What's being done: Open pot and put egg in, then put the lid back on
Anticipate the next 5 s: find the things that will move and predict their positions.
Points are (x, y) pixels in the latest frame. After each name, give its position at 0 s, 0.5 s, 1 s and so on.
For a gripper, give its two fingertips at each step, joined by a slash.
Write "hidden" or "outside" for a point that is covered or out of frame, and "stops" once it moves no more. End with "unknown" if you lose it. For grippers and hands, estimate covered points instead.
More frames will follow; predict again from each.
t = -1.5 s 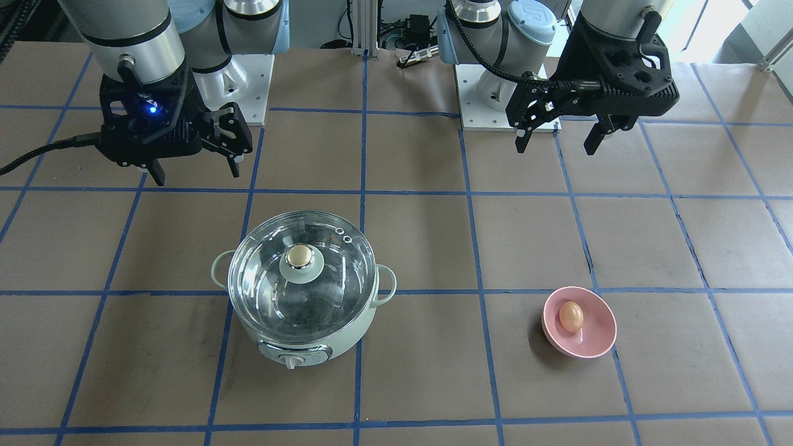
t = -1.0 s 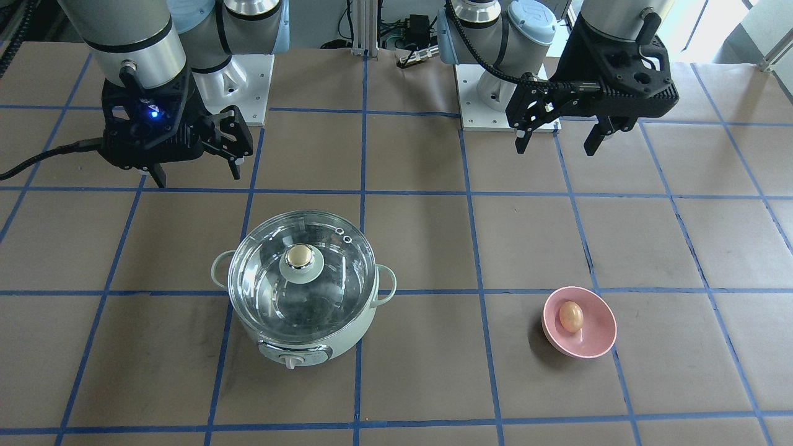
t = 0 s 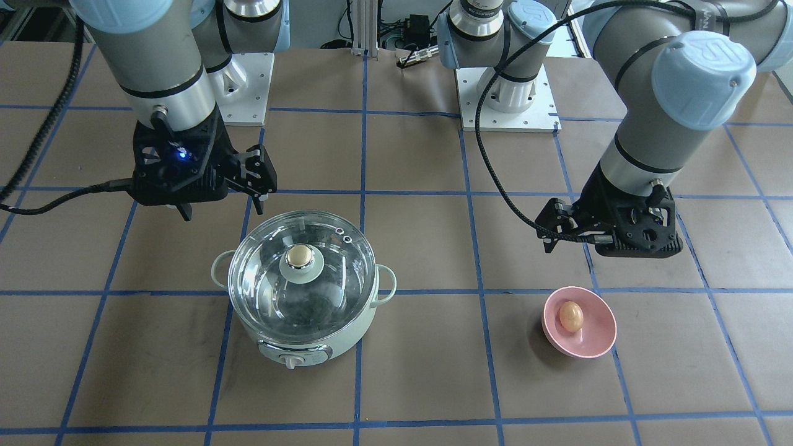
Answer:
glass pot lid with knob: (302, 275) (302, 275) (302, 275) (302, 275) (301, 275) (298, 273) (294, 271) (256, 260) (188, 256) (119, 251) (93, 251)
robot's left gripper: (611, 255)/(554, 254) (629, 288)/(575, 287) (621, 308)/(569, 306) (614, 312)/(564, 307) (609, 315)/(563, 310) (599, 310)/(554, 305) (593, 308)/(549, 303) (594, 311)/(551, 307) (590, 316)/(552, 312) (584, 316)/(560, 315) (595, 316)/(572, 315)
robot's right gripper: (269, 220)/(205, 226) (315, 246)/(256, 247) (330, 256)/(275, 255) (329, 255)/(279, 254) (324, 257)/(287, 257) (324, 263)/(290, 262) (319, 260)/(290, 260) (280, 245)/(248, 246) (177, 234)/(142, 237) (115, 234)/(77, 239) (103, 233)/(64, 239)

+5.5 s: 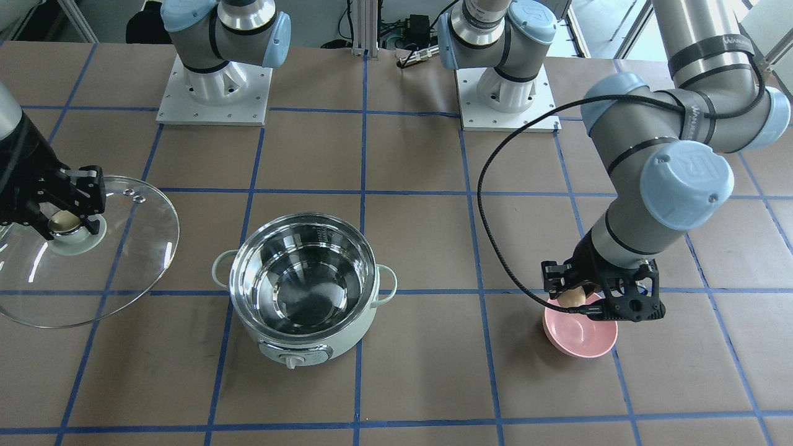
glass pot lid with knob: (81, 251) (81, 252) (81, 252) (81, 253) (81, 253) (83, 253) (83, 252) (84, 251) (87, 249) (154, 249) (211, 256)
brown egg: (571, 295) (483, 289) (395, 284) (328, 282) (320, 290) (315, 301) (307, 300) (298, 296) (287, 292) (270, 294) (266, 295)
robot's left gripper: (580, 295)/(553, 295) (463, 275)/(434, 275) (363, 265)/(334, 263) (340, 281)/(313, 280) (327, 283)/(301, 283) (321, 282)/(296, 282) (321, 282)/(296, 281) (327, 279)/(287, 278) (337, 249)/(281, 245) (419, 239)/(357, 235) (541, 227)/(479, 227)
robot's right gripper: (100, 234)/(61, 240) (101, 234)/(62, 241) (101, 236)/(63, 242) (101, 236)/(63, 243) (102, 237)/(64, 243) (103, 236)/(65, 244) (105, 235)/(67, 243) (105, 235)/(67, 242) (107, 232)/(69, 239) (166, 230)/(129, 235) (253, 226)/(220, 228)

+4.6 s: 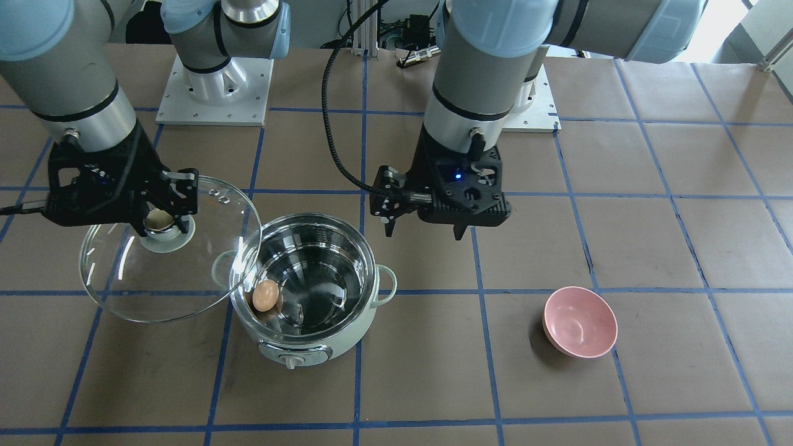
glass pot lid with knob: (171, 249) (225, 258) (279, 268) (307, 275) stops
robot's left gripper: (451, 236)/(388, 233) (563, 223)/(501, 223) (591, 210)/(529, 210) stops
robot's right gripper: (188, 230)/(153, 234) (272, 227)/(239, 229) (315, 241)/(284, 243) (328, 257)/(298, 260) (329, 261)/(300, 263) (327, 258)/(298, 261) (324, 259)/(295, 261) stops

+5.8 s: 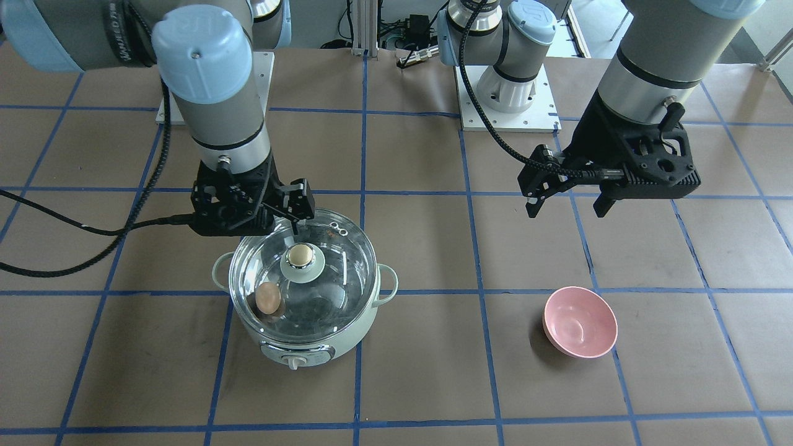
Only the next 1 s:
robot's right gripper: (291, 225)/(232, 227) (215, 203)/(151, 203) (207, 196)/(143, 196)

